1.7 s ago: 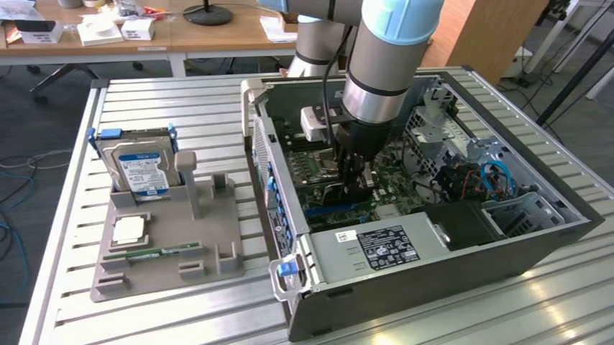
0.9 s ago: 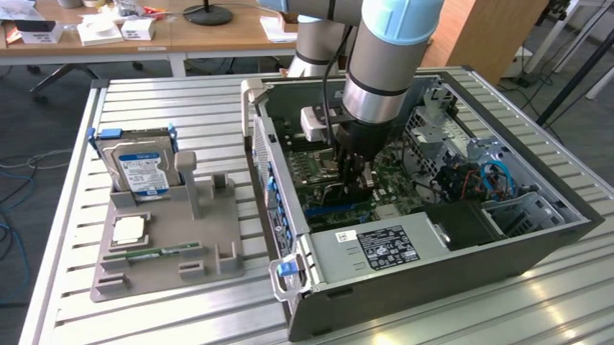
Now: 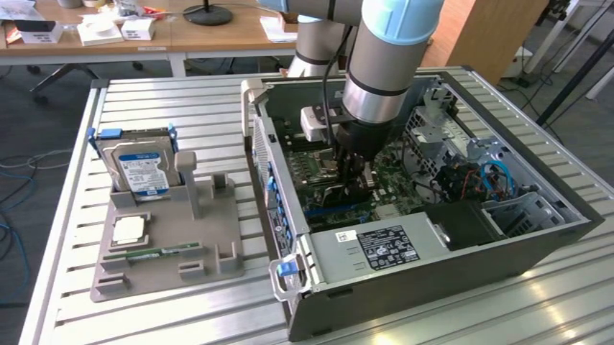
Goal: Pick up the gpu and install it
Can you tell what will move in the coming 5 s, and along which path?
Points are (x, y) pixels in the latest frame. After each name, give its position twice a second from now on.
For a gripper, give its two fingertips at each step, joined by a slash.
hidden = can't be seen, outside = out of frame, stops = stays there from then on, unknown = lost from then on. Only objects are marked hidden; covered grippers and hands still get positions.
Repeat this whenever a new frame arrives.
gripper: (338, 186)/(343, 198) (338, 186)/(343, 197) (338, 186)/(343, 197) (339, 185)/(343, 196) (340, 181)/(344, 192) (341, 177)/(345, 189) (342, 174)/(347, 185) (343, 169)/(348, 180) (345, 163)/(350, 175) (346, 159)/(351, 170) (348, 154)/(353, 165)

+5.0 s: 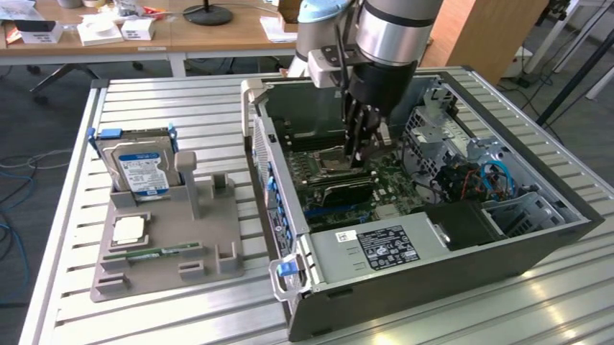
gripper: (348, 154)/(353, 165) (348, 154)/(353, 165) (348, 154)/(353, 165) (348, 154)/(353, 165) (349, 157)/(351, 162) (350, 159)/(350, 159) (350, 159)/(350, 160) (349, 163)/(349, 163) (348, 167)/(348, 167) (347, 171)/(347, 171) (346, 174)/(346, 174)

